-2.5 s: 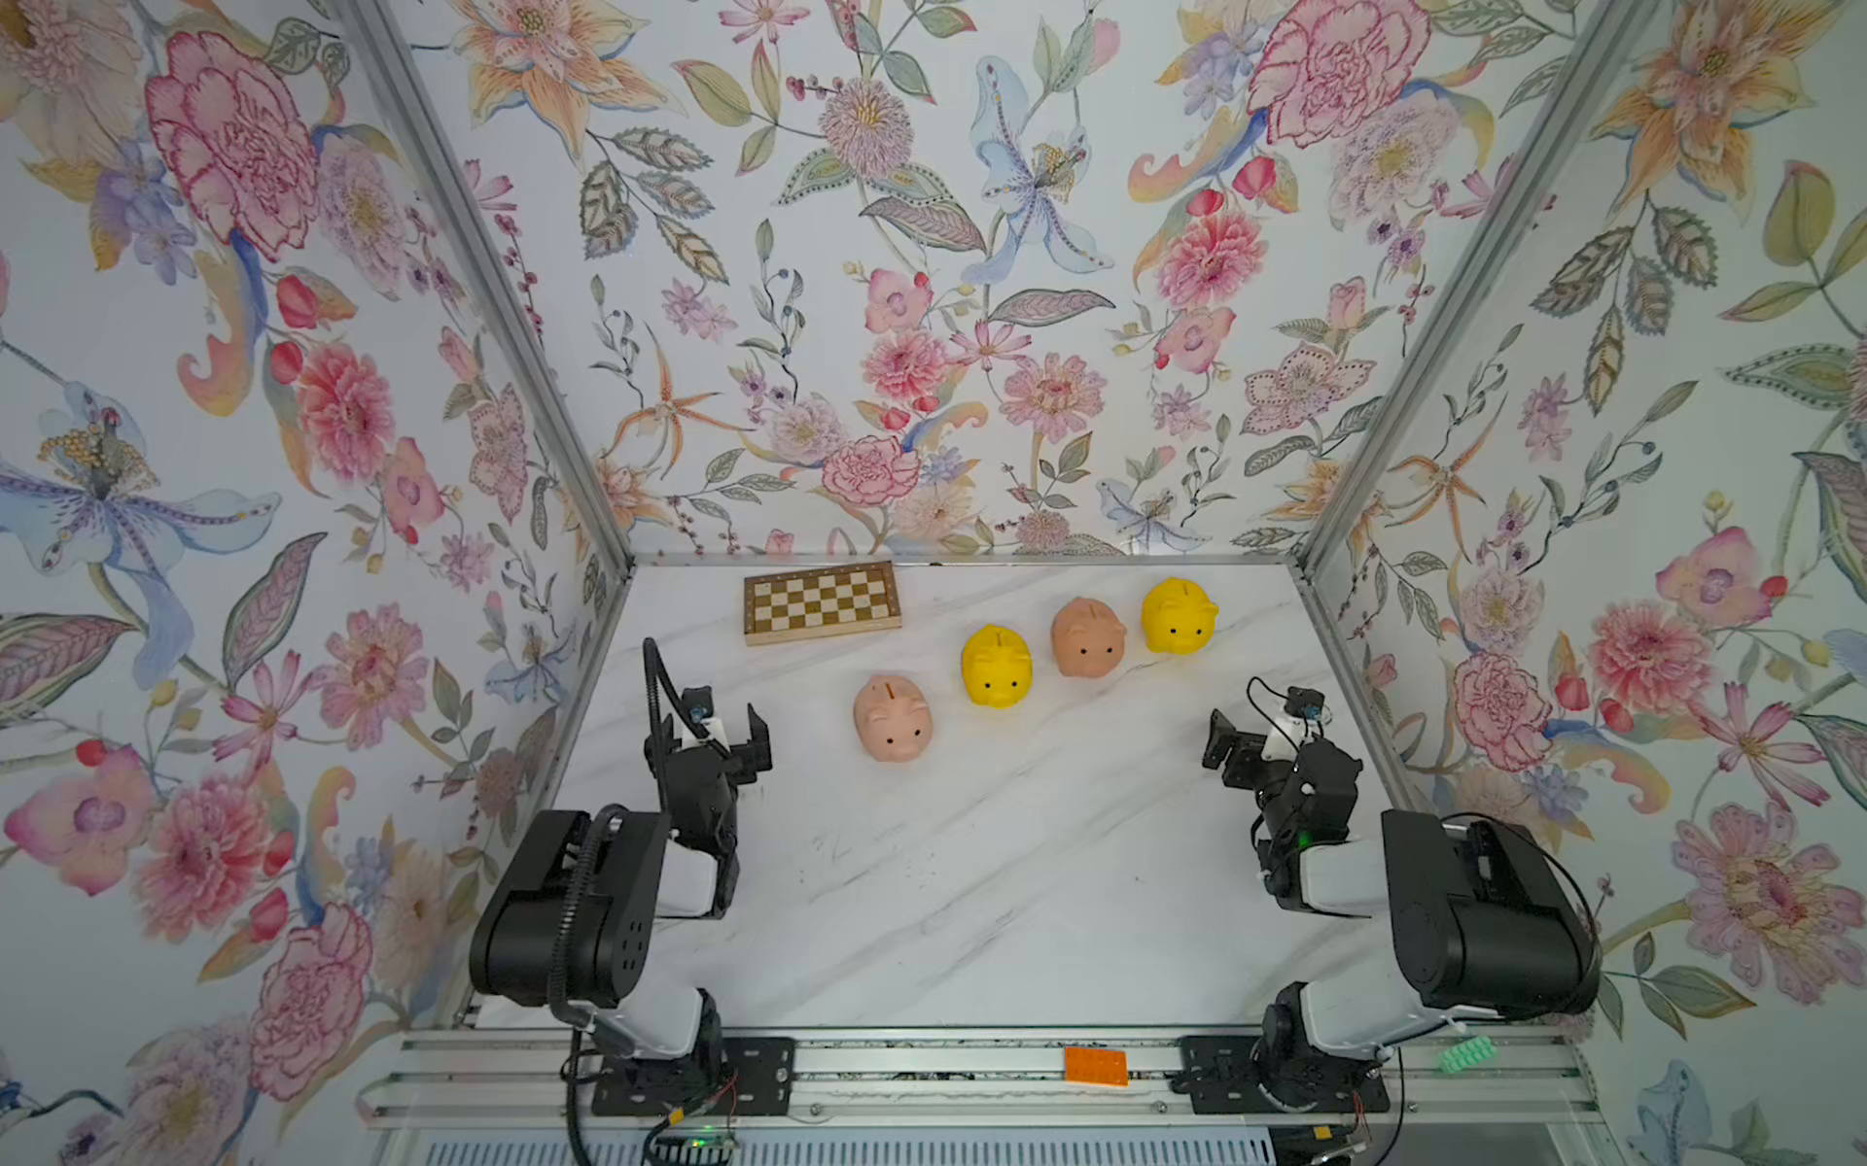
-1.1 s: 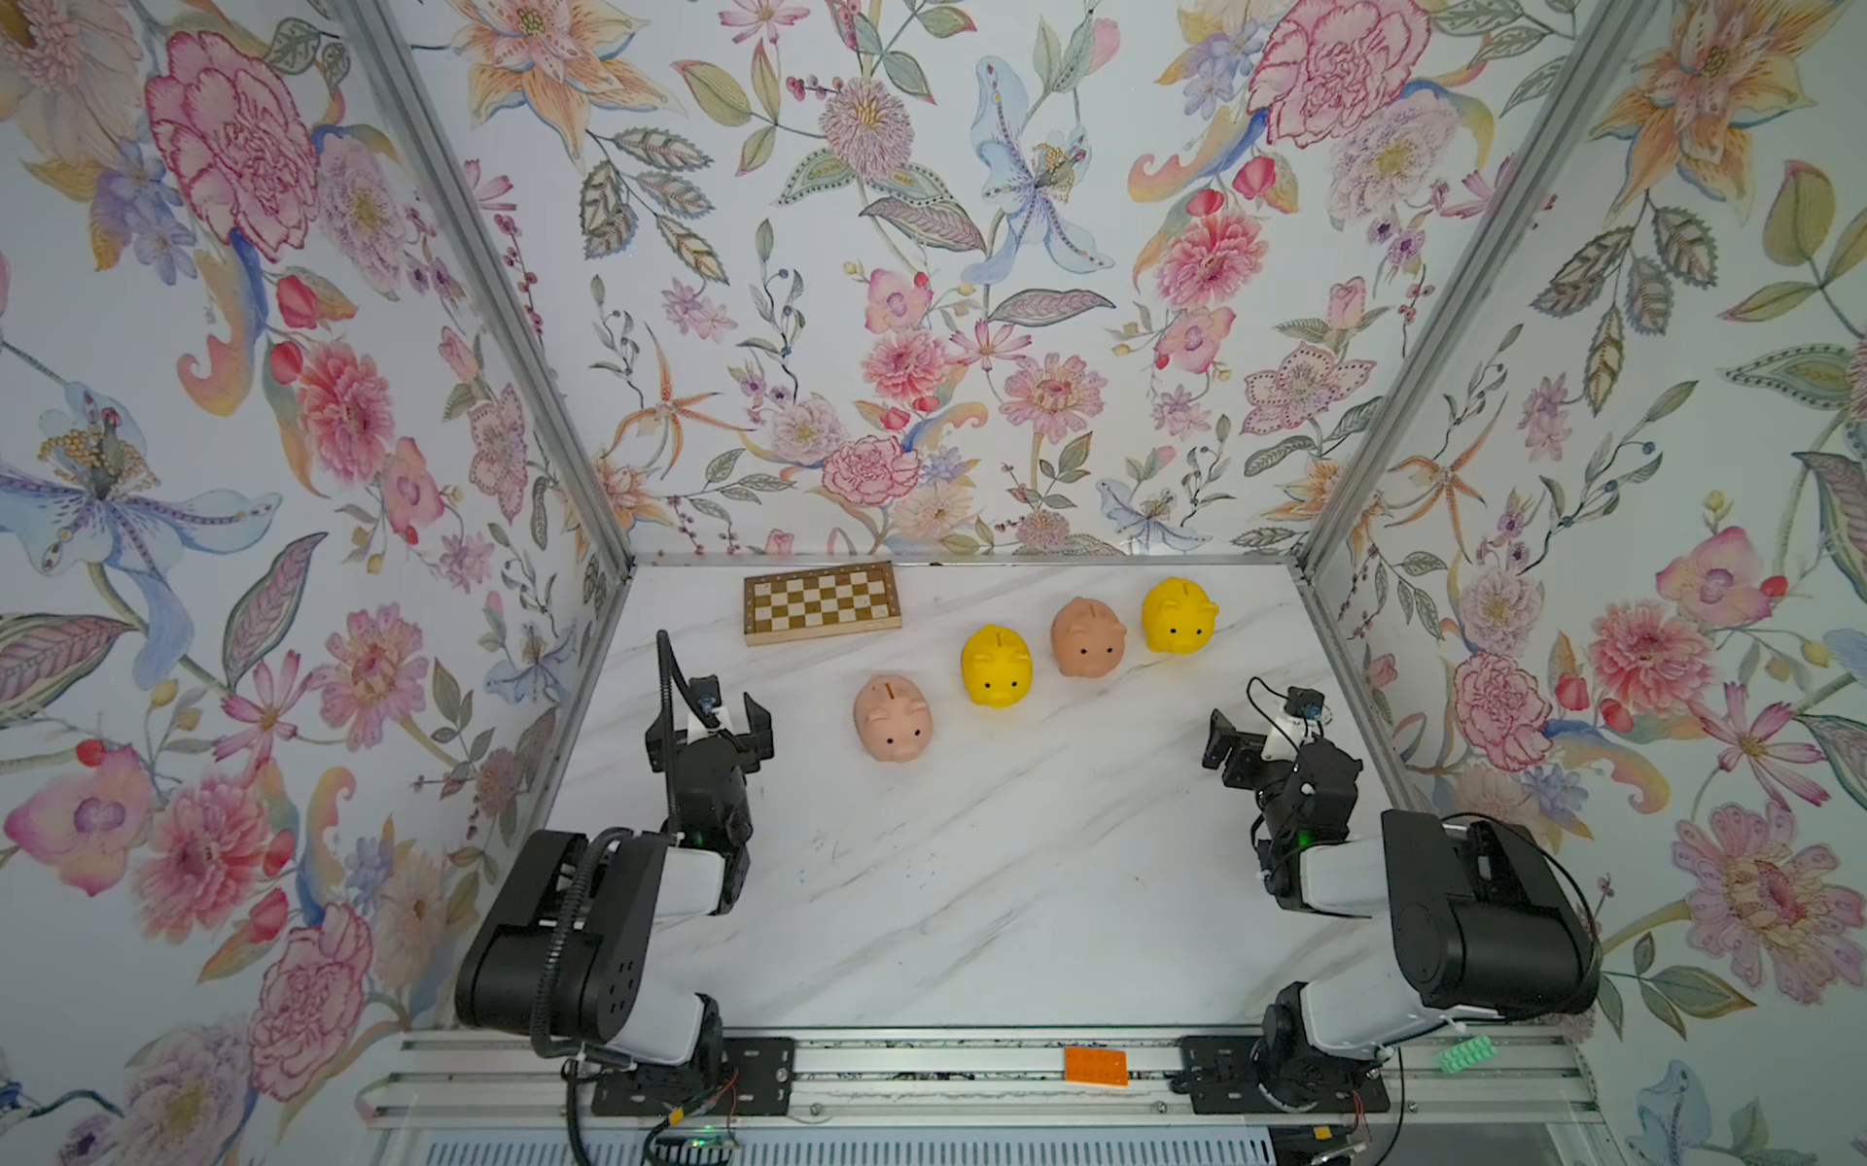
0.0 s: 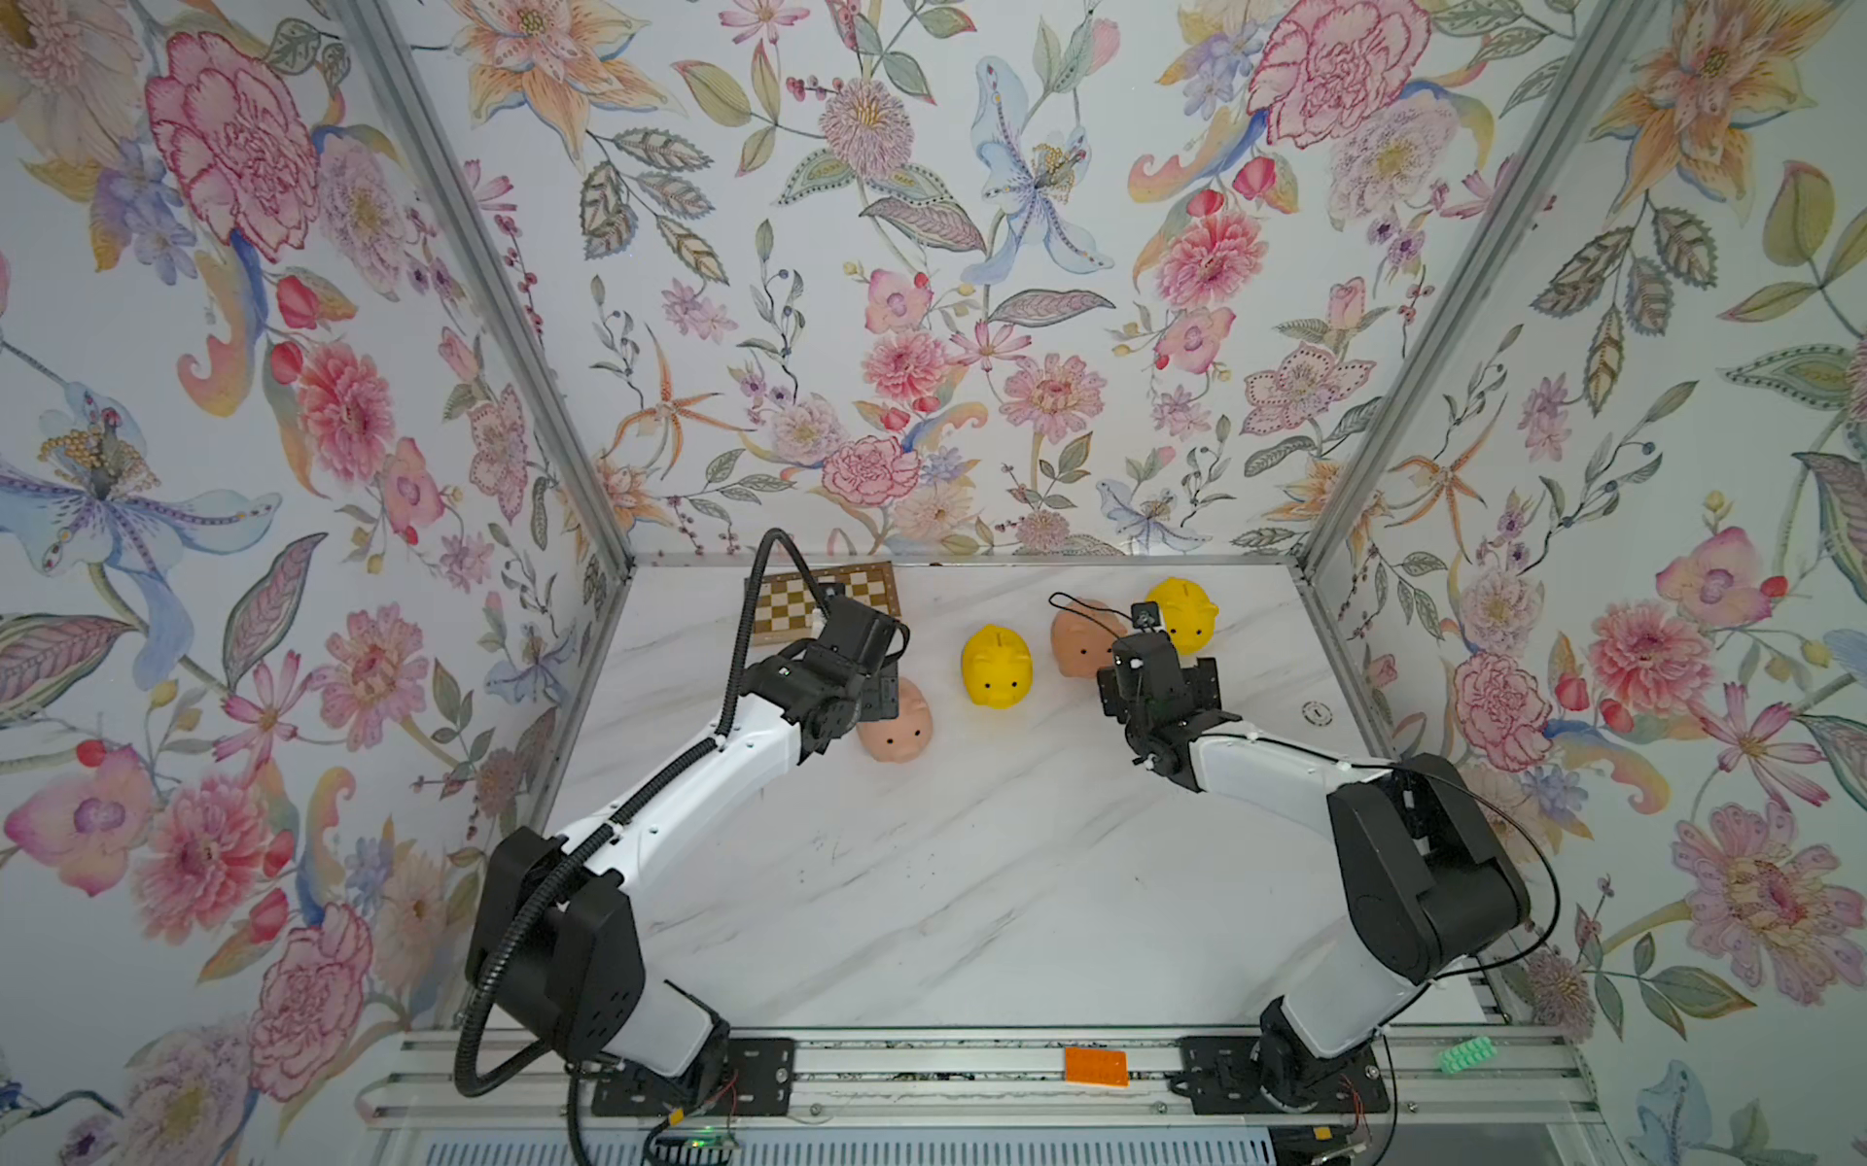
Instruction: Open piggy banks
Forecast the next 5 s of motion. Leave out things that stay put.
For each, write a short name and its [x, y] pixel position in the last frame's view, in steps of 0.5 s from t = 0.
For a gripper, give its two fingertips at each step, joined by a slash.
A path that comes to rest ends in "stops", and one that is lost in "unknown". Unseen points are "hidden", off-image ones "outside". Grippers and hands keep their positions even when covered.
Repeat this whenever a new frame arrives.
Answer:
pink piggy bank: [893, 717] [893, 717] [893, 719] [893, 723] [901, 728] [921, 741] [948, 792] [945, 816] [935, 819] [925, 819] [915, 819]
robot's left gripper: [797, 681]/[876, 680] [858, 689]/[930, 690] [853, 708]/[925, 710] [851, 710]/[918, 708] [852, 713]/[913, 710] [873, 713]/[934, 712] [908, 783]/[958, 782] [901, 808]/[945, 799] [885, 805]/[934, 792] [870, 799]/[920, 785] [865, 799]/[917, 787]
robot's right gripper: [1127, 671]/[1200, 665] [1110, 706]/[1186, 696] [1099, 711]/[1175, 700] [1068, 717]/[1142, 700] [1049, 716]/[1123, 696] [1028, 722]/[1099, 702] [1008, 749]/[1065, 719] [1002, 756]/[1053, 736] [977, 765]/[1027, 748] [982, 769]/[1037, 760] [974, 783]/[1031, 775]

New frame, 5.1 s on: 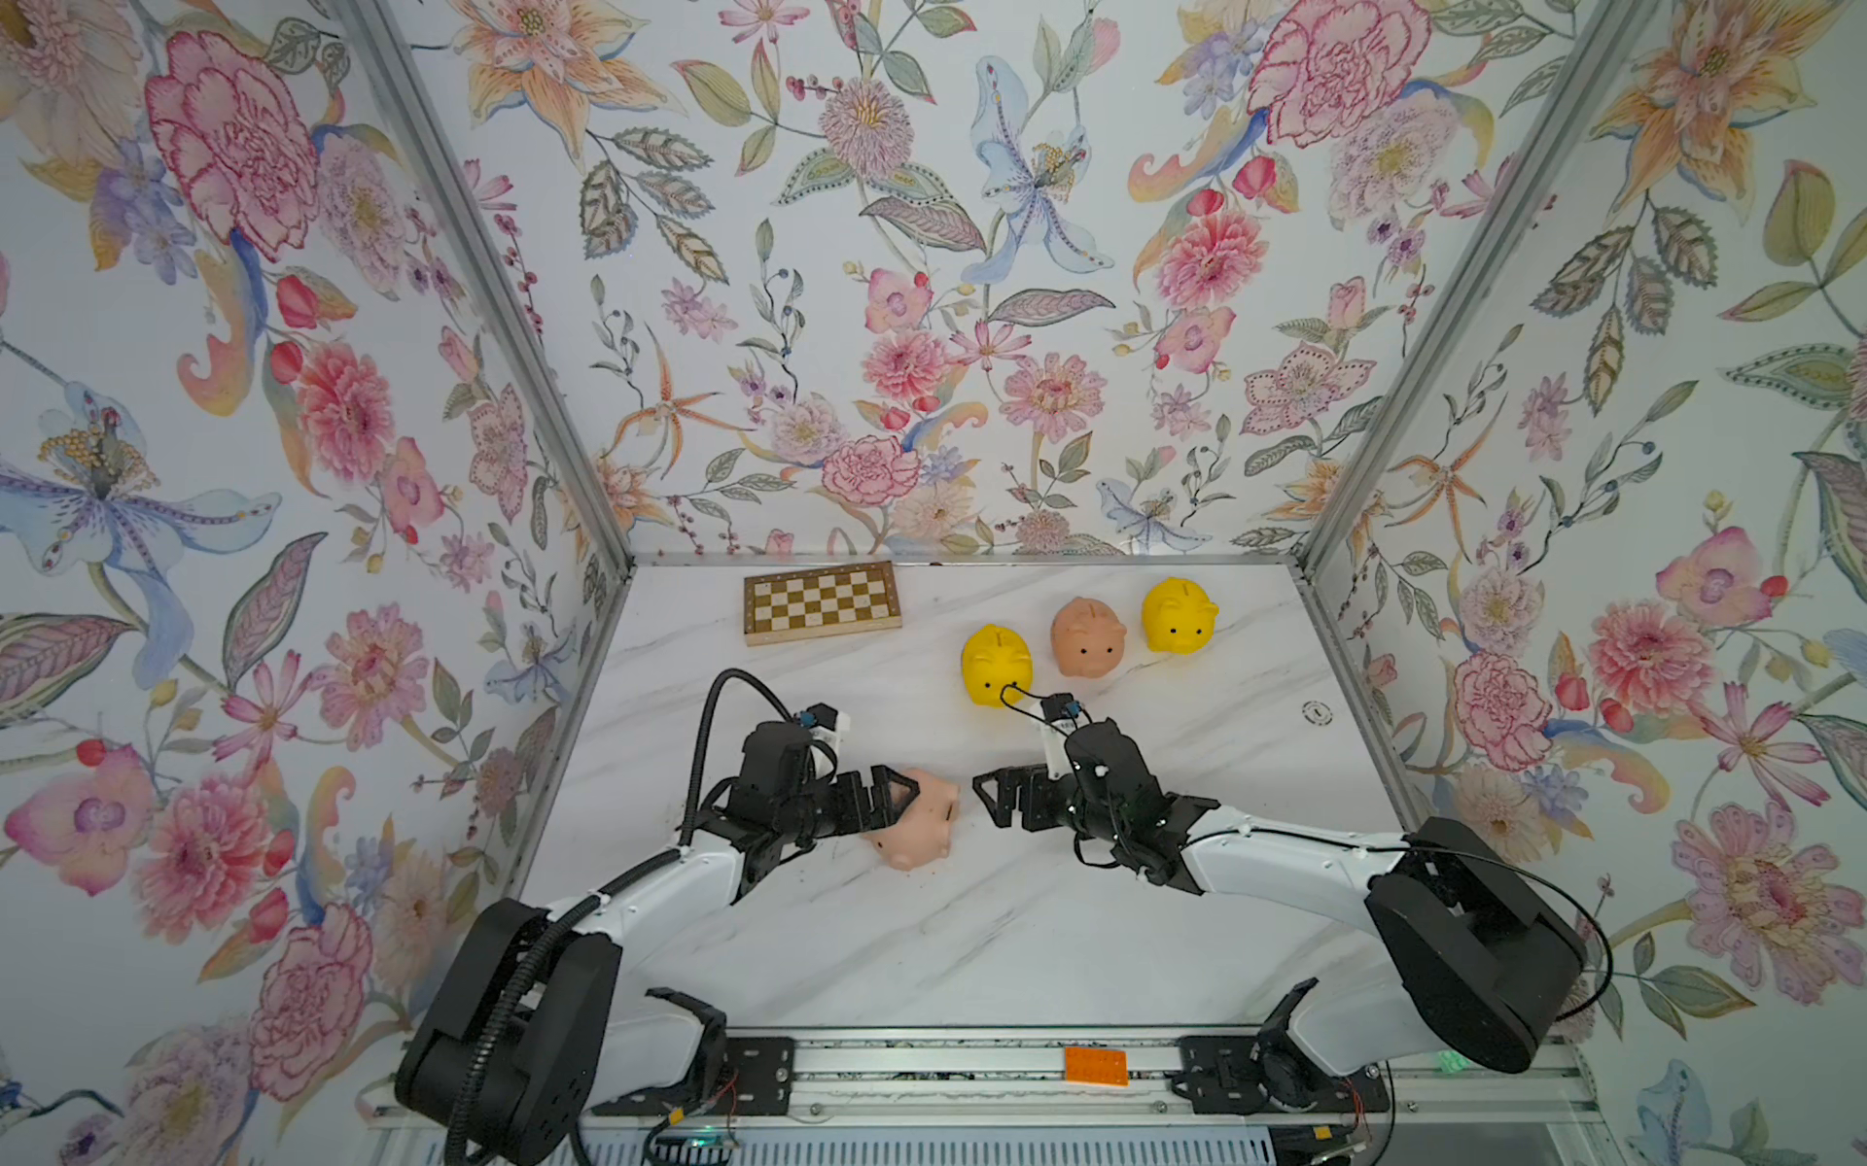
robot's right gripper: [975, 783]/[1032, 775] [973, 789]/[1030, 782] [972, 798]/[1023, 791] [938, 830]/[990, 816] [939, 829]/[990, 816] [962, 812]/[996, 809] [946, 809]/[967, 808] [939, 804]/[953, 804] [932, 804]/[944, 803] stops

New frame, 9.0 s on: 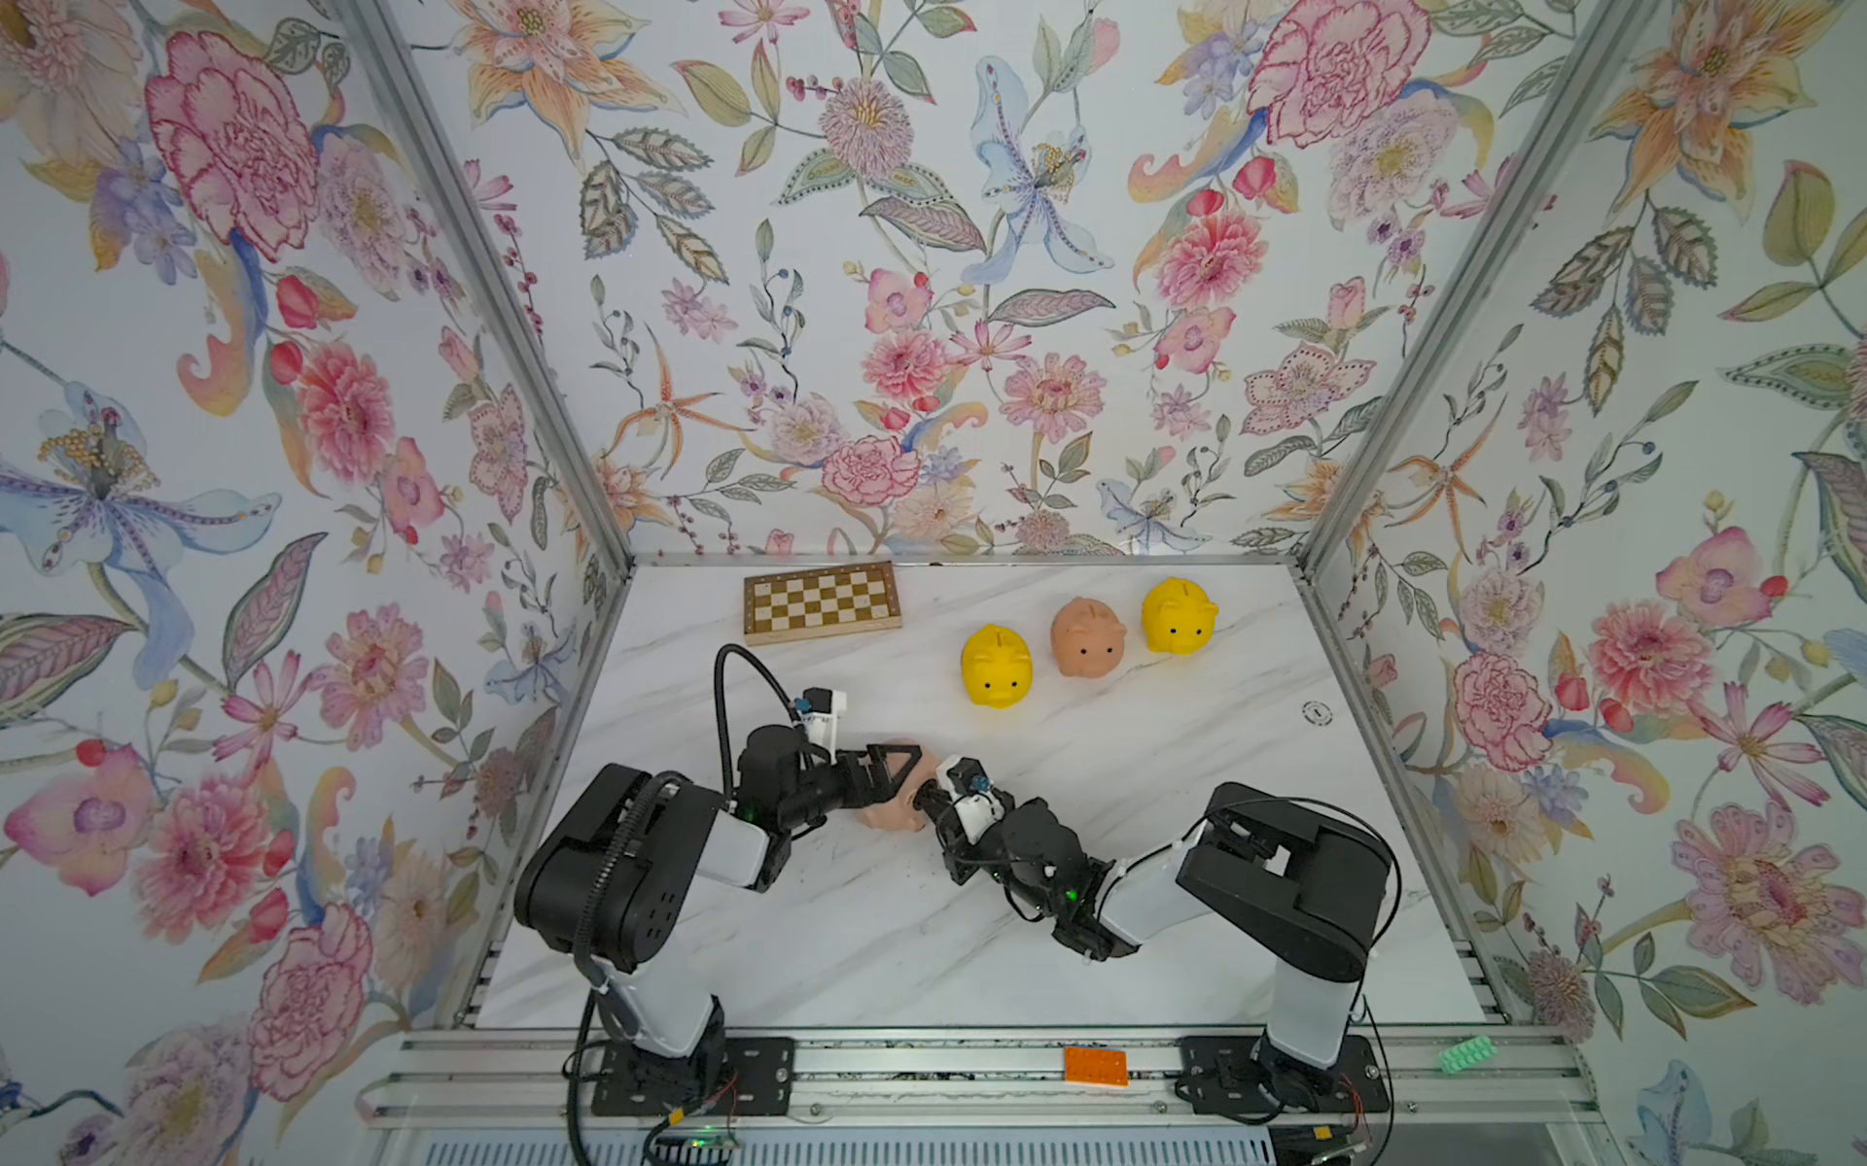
black round plug: [925, 796] [923, 794] [922, 793] [921, 793] [920, 792] [923, 790] [924, 790] [933, 797] [955, 794] [960, 765] [931, 723]
robot's right gripper: [922, 802]/[930, 794] [920, 796]/[930, 788] [913, 796]/[920, 789] [918, 793]/[919, 791] [919, 793]/[920, 791] [918, 792]/[919, 790] [922, 794]/[923, 792] [938, 812]/[939, 810] [957, 796]/[959, 794] [961, 771]/[963, 770] [929, 701]/[931, 700]

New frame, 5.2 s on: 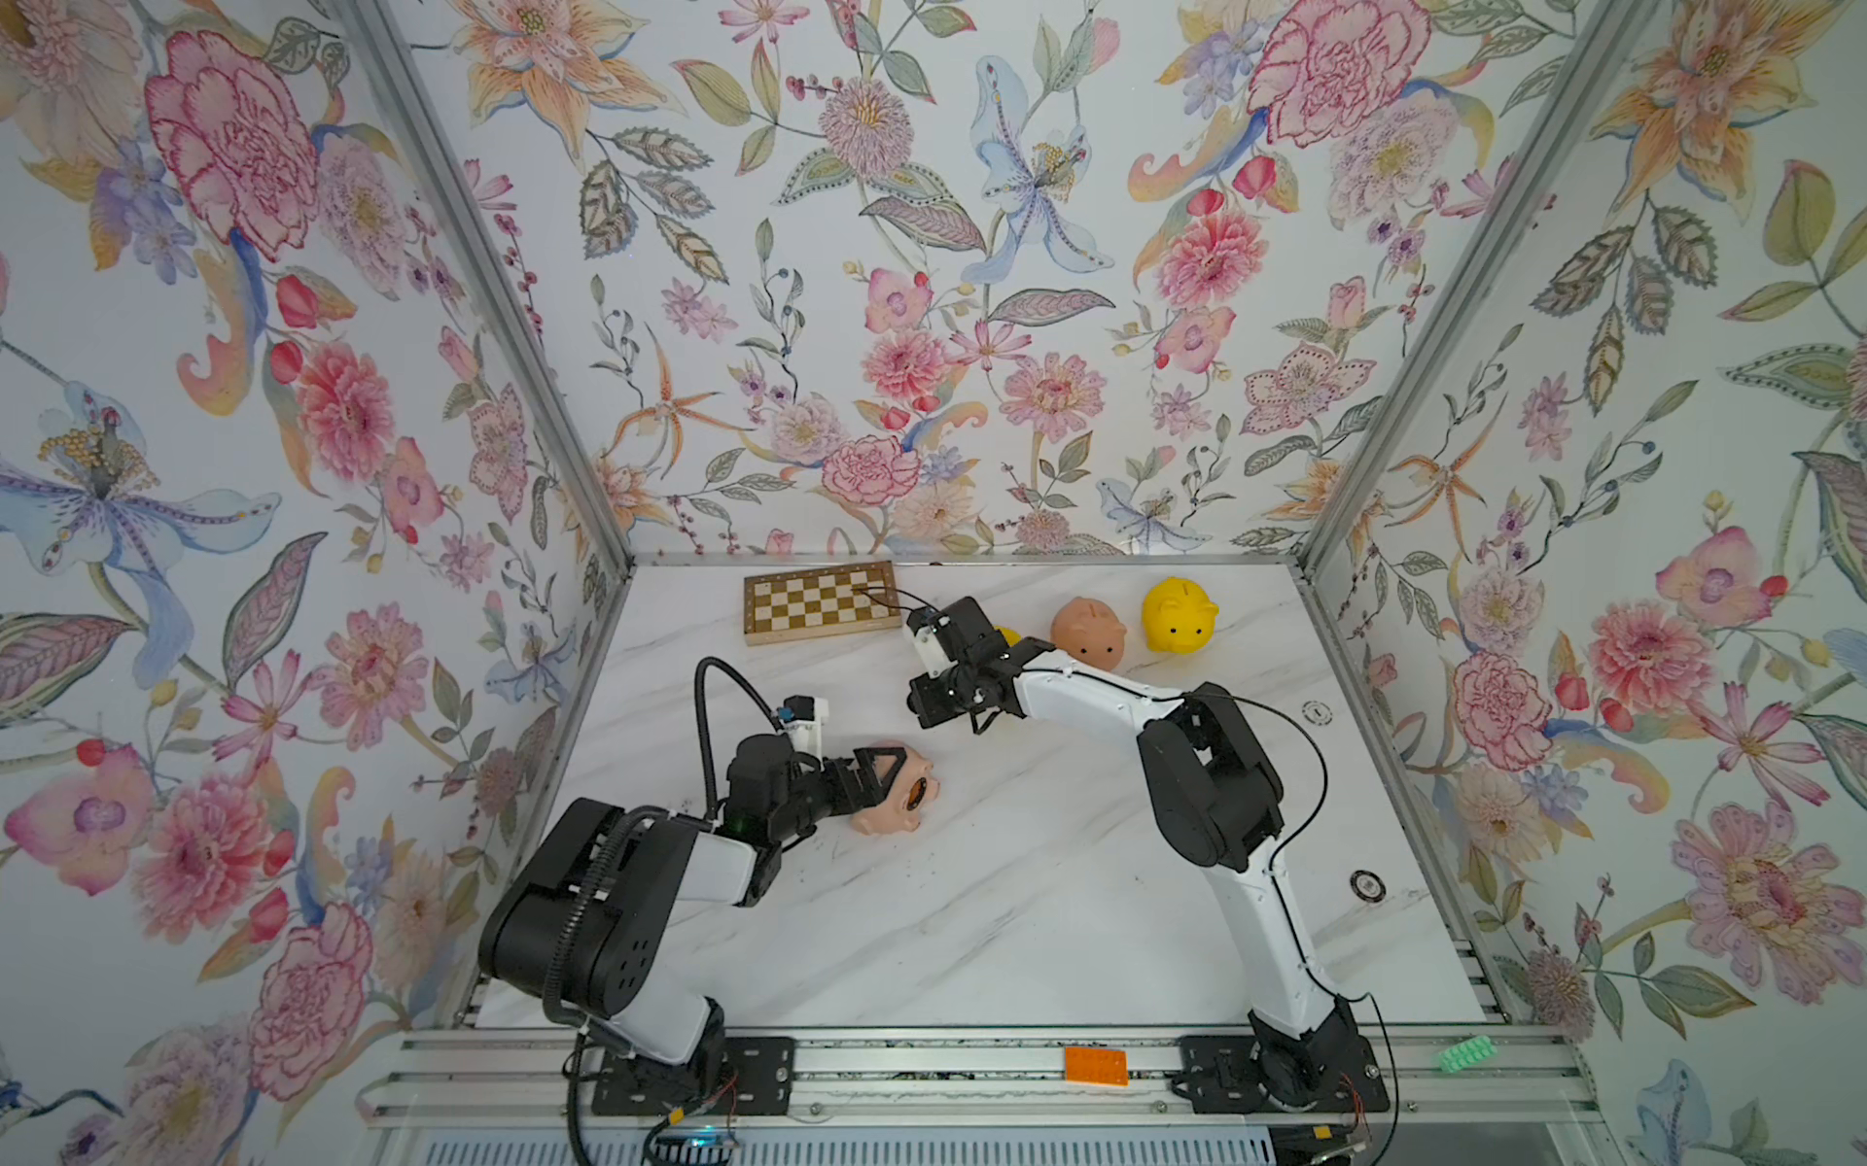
robot's left gripper: [856, 765]/[901, 756] [856, 766]/[901, 756] [856, 765]/[901, 756] [855, 766]/[900, 756] [856, 766]/[900, 756] [845, 766]/[889, 753] [826, 777]/[870, 756] [814, 775]/[855, 751] [816, 768]/[850, 742] [801, 779]/[839, 750] [780, 811]/[818, 777]
robot's right gripper: [916, 701]/[918, 701] [902, 712]/[919, 706] [921, 690]/[946, 683] [932, 771]/[976, 767] [891, 790]/[917, 796] [877, 788]/[899, 797] [876, 793]/[895, 801] [865, 788]/[878, 793] [854, 783]/[869, 789] stops

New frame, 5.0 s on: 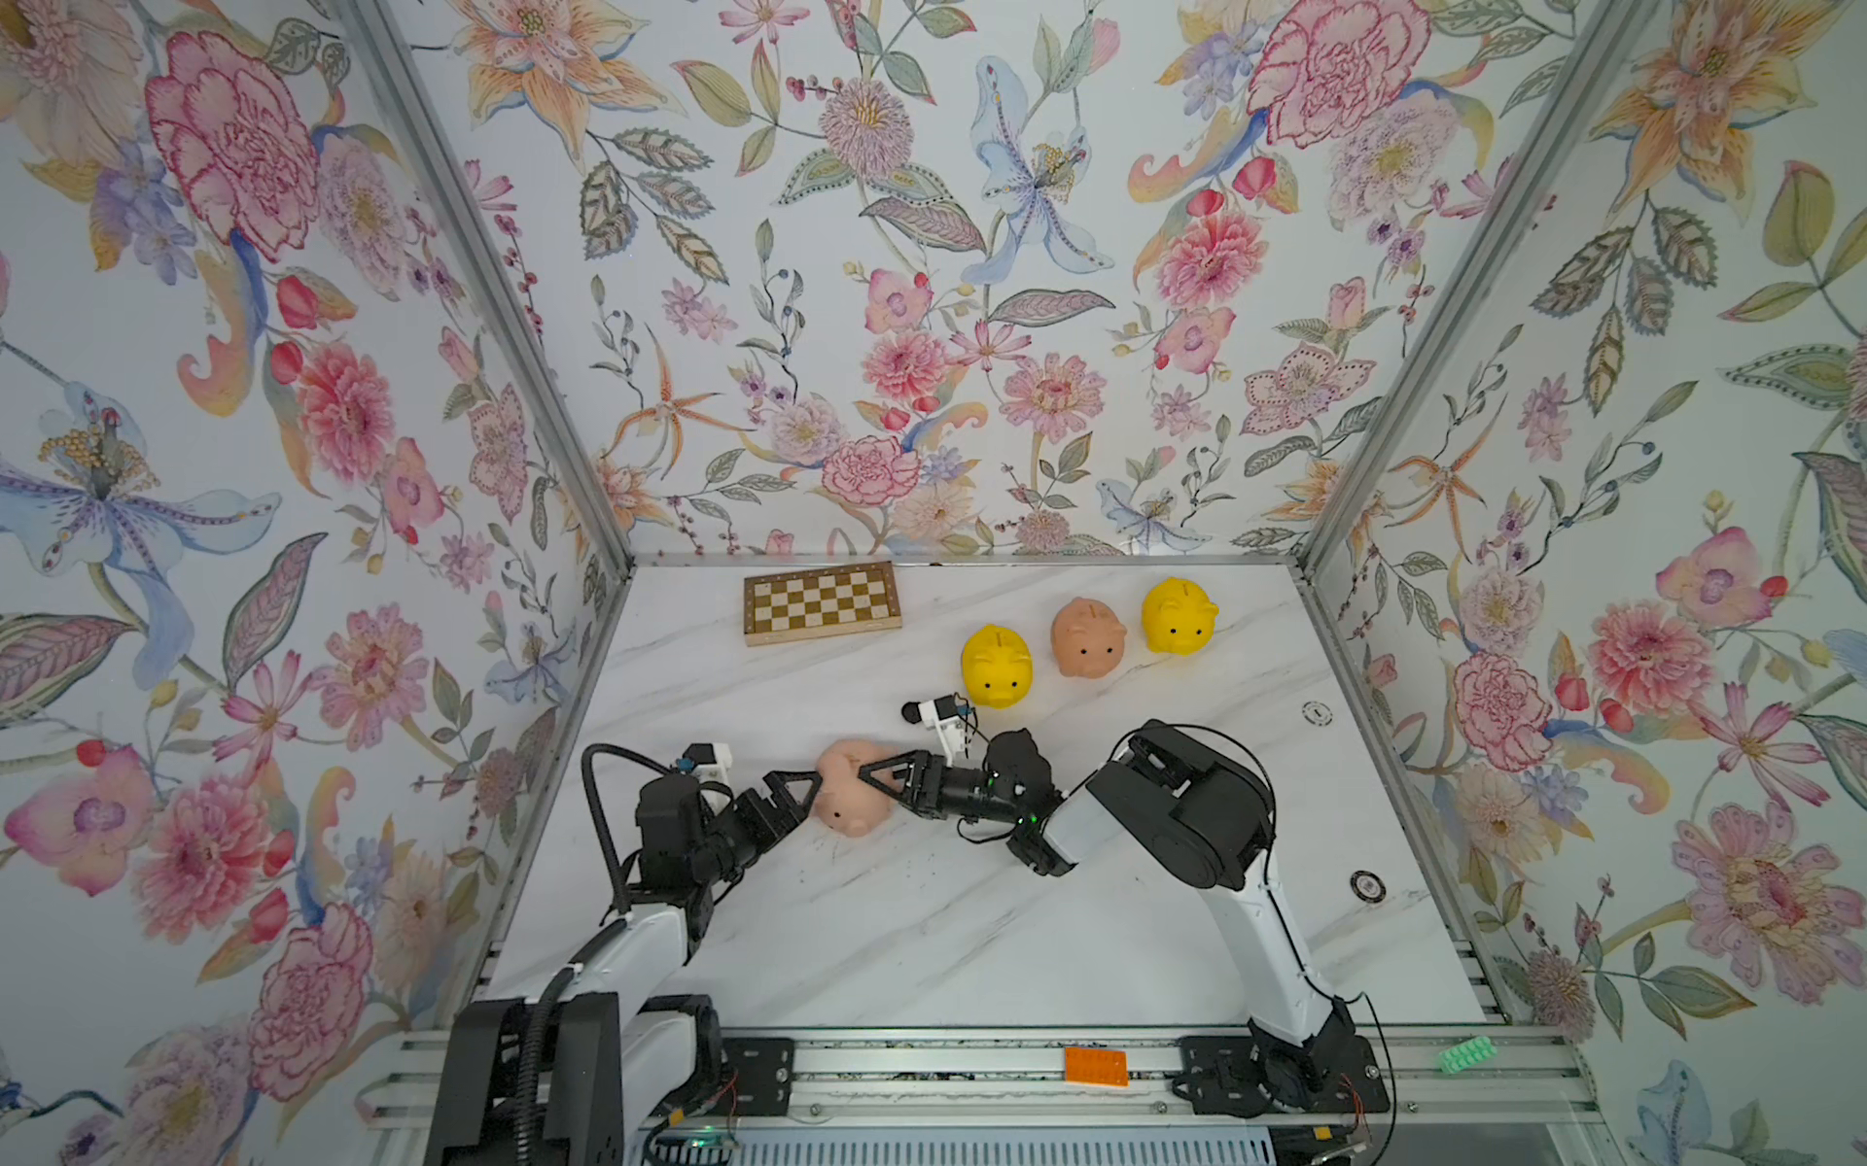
pink piggy bank: [855, 787] [855, 783] [855, 781] [855, 781] [855, 780] [855, 778] [831, 767] [807, 755] [788, 739] [808, 694] [843, 679]
robot's left gripper: [780, 811]/[818, 777] [797, 808]/[825, 777] [806, 810]/[829, 779] [822, 816]/[841, 784] [833, 817]/[843, 787] [833, 817]/[843, 787] [832, 805]/[843, 775] [800, 749]/[834, 723] [745, 756]/[801, 734] [773, 693]/[834, 688] [811, 673]/[868, 678]
robot's right gripper: [861, 772]/[874, 782] [864, 763]/[875, 775] [863, 762]/[875, 774] [863, 762]/[873, 774] [862, 761]/[873, 773] [876, 761]/[889, 773] [896, 734]/[914, 738] [930, 717]/[976, 707] [1020, 693]/[1086, 683] [1050, 711]/[1119, 699] [1077, 739]/[1143, 737]

